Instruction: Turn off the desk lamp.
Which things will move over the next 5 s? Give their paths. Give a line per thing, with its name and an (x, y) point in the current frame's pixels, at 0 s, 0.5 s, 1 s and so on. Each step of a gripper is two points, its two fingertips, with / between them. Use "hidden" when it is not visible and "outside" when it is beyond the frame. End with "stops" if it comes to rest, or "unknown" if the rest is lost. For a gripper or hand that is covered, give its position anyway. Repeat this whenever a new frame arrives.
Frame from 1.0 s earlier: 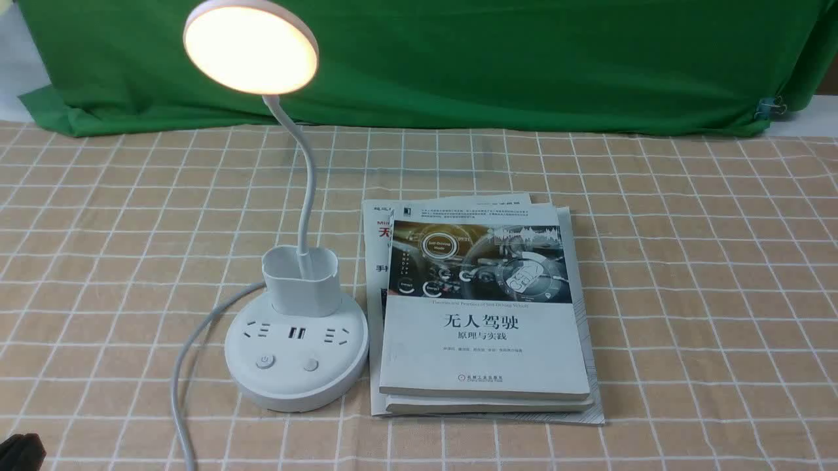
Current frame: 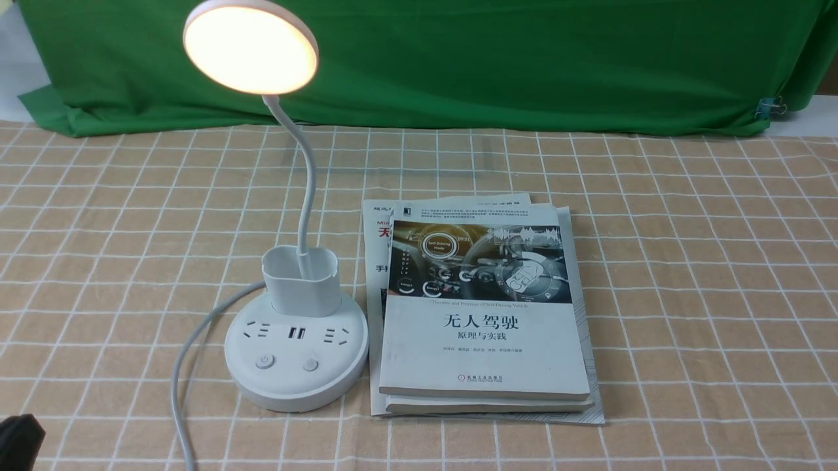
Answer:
robot's left gripper: (19, 424)/(21, 424) outside (72, 420)/(75, 420) (287, 386)/(288, 387) (321, 357)/(322, 358) (314, 334)/(316, 334) (317, 353)/(319, 354) (313, 341)/(314, 342) (312, 349)/(313, 349) (236, 332)/(237, 333) (179, 418)/(181, 419)

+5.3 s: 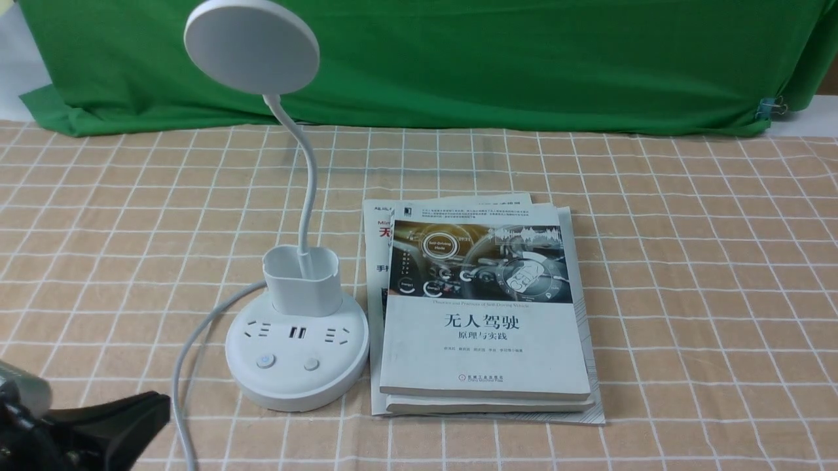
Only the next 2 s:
robot's left gripper: (160, 403)/(162, 404) (43, 434)/(46, 434) (44, 440)/(47, 441) stops

